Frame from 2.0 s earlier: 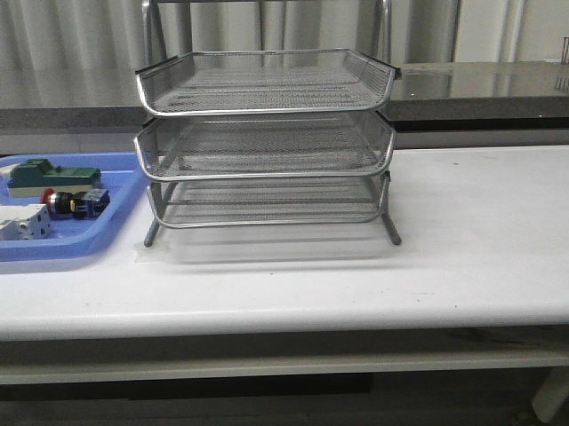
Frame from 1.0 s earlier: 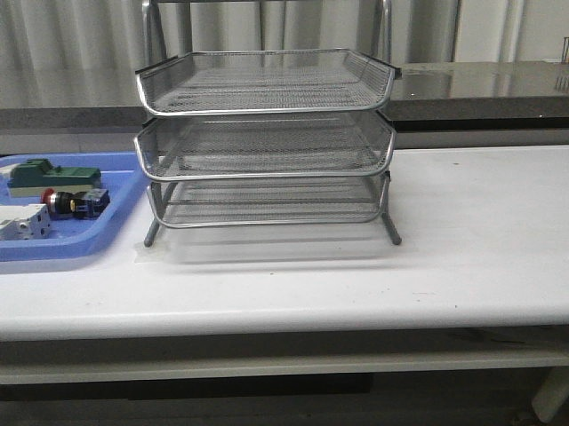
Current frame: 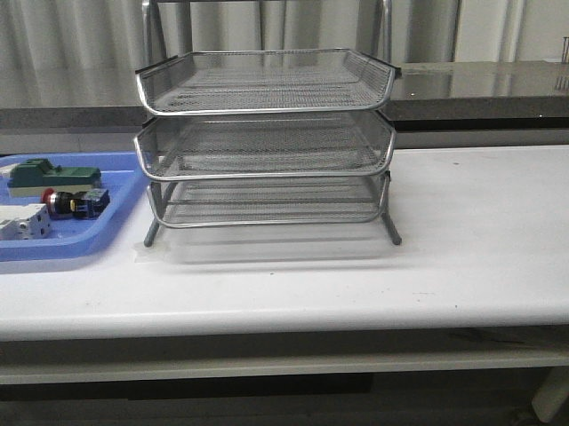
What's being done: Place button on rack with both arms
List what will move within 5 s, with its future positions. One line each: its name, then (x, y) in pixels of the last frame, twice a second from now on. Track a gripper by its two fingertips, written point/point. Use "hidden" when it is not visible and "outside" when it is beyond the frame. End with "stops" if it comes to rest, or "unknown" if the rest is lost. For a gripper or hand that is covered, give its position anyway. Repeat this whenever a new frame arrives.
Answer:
silver mesh tray: (265, 145) (265, 145) (265, 145) (265, 145) (265, 145) (265, 145) (265, 145) (265, 145) (264, 145) (263, 152) (264, 167)
robot's right gripper: outside outside outside (452, 122)/(489, 144) (389, 147)/(420, 166) (372, 153)/(401, 171) (366, 158)/(393, 176) (374, 163)/(384, 169) (371, 165)/(380, 171) (370, 171)/(380, 177) (402, 204)/(413, 211)

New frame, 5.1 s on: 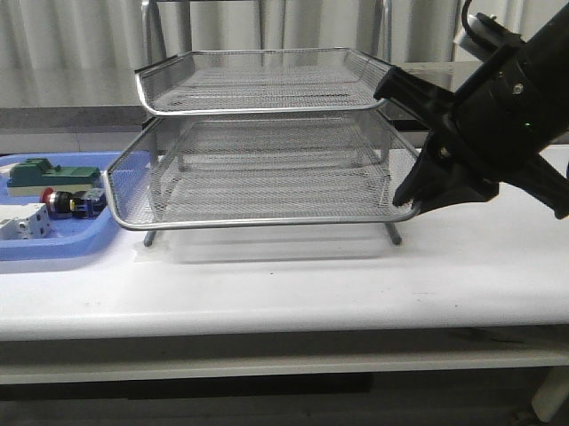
robot's right gripper: (407, 209)/(419, 216) (404, 207)/(449, 231) (432, 159)/(496, 183) outside outside outside outside outside outside outside outside

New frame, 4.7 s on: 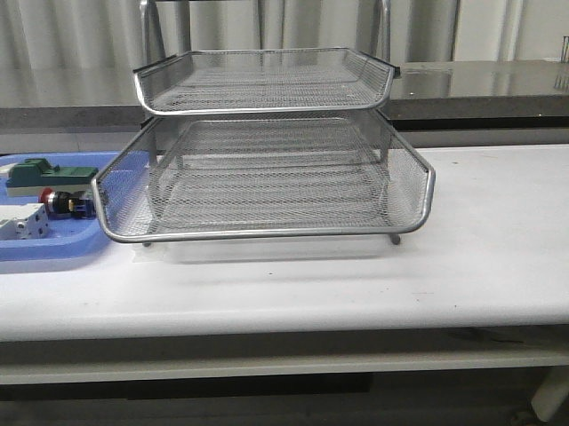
red-capped push button: (76, 202) (76, 202) (76, 202) (76, 202) (76, 202) (76, 202) (76, 202) (75, 203) (72, 199) (63, 166) (53, 133)
robot's left gripper: outside outside outside (11, 127)/(39, 153) (60, 165)/(81, 191) (62, 187)/(79, 216) (59, 200)/(75, 230) (61, 206)/(76, 236) (67, 212)/(76, 228) (68, 213)/(74, 225) (53, 139)/(62, 151)

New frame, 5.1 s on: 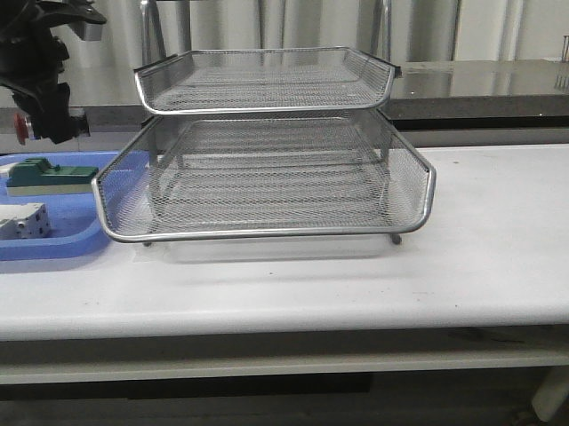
red-capped push button: (52, 126) (39, 82) (37, 24) (163, 45) (253, 112) (262, 149) (262, 181) stops
robot's left gripper: (46, 134)/(55, 146) (28, 92)/(38, 102) (25, 38)/(40, 45) (177, 49)/(189, 55) (264, 135)/(275, 147) (269, 152)/(279, 166) (264, 170)/(281, 195) (265, 133)/(286, 154) (194, 25)/(225, 36) outside/(28, 0) outside

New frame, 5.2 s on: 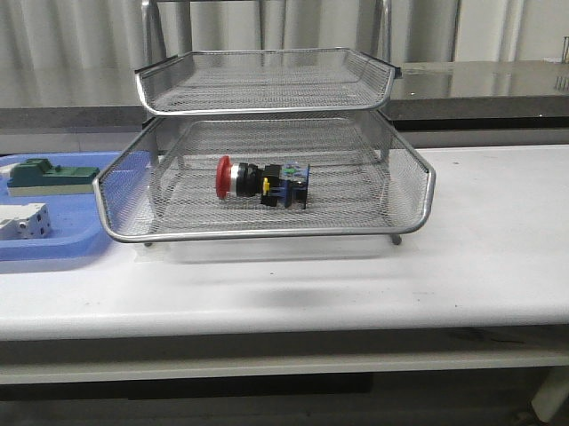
silver mesh tray: (264, 178) (264, 178) (264, 178) (264, 178) (264, 178) (264, 178) (264, 178) (264, 178) (264, 178) (264, 175) (264, 160)
red-capped push button: (261, 183) (261, 183) (261, 183) (261, 183) (261, 183) (261, 183) (261, 183) (261, 183) (261, 183) (262, 180) (263, 161)
robot's right gripper: outside outside outside outside outside outside outside (478, 256)/(478, 256) (343, 270)/(343, 270) (293, 281)/(293, 281) (293, 237)/(293, 237)

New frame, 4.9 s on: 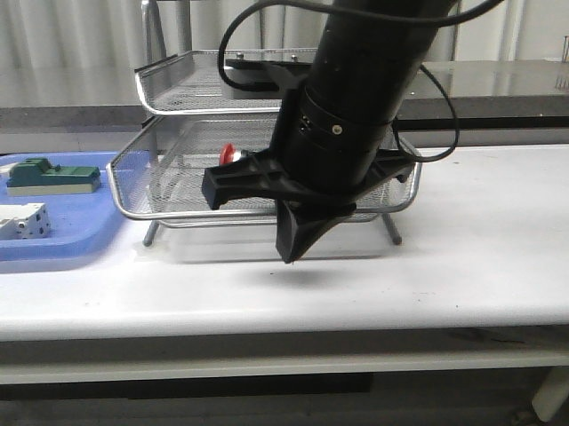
silver mesh tray: (264, 165) (266, 146) (267, 140) stops
red-capped push button: (262, 168) (264, 144) (265, 138) stops
robot's right gripper: (287, 253)/(287, 253) (320, 199)/(320, 199) (336, 198)/(336, 198) (388, 146)/(388, 146) outside outside outside outside outside outside outside

